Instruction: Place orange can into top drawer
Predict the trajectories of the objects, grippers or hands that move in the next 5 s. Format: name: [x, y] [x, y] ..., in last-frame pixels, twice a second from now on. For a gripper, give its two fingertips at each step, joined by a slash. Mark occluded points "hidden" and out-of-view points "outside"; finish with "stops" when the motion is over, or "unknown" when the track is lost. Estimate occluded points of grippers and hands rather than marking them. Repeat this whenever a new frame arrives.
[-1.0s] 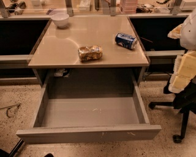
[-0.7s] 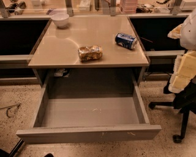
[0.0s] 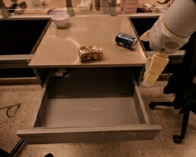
robot gripper: [147, 85]/[140, 38] [134, 82]/[128, 39] [123, 76]/[117, 33] [109, 67]/[102, 25] [99, 60]/[91, 20] [98, 61]/[91, 23] [97, 61]/[91, 25] [96, 62]/[90, 31] [95, 63]/[90, 37] [92, 59]/[90, 43] [96, 59]/[94, 44]

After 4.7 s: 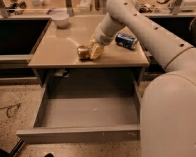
orange can: [89, 52] [94, 52] [99, 63] [102, 75] [101, 81] [101, 92] [102, 97] [102, 100] [103, 101] [102, 100] [102, 99]
robot gripper: [92, 58]/[90, 44] [98, 60]/[96, 44] [102, 72]/[101, 55] [105, 84]/[104, 67] [104, 90]/[103, 73] [104, 100]/[103, 84] [103, 105]/[103, 90] [103, 108]/[103, 92] [104, 109]/[104, 94] [103, 109]/[104, 92] [104, 111]/[105, 86]

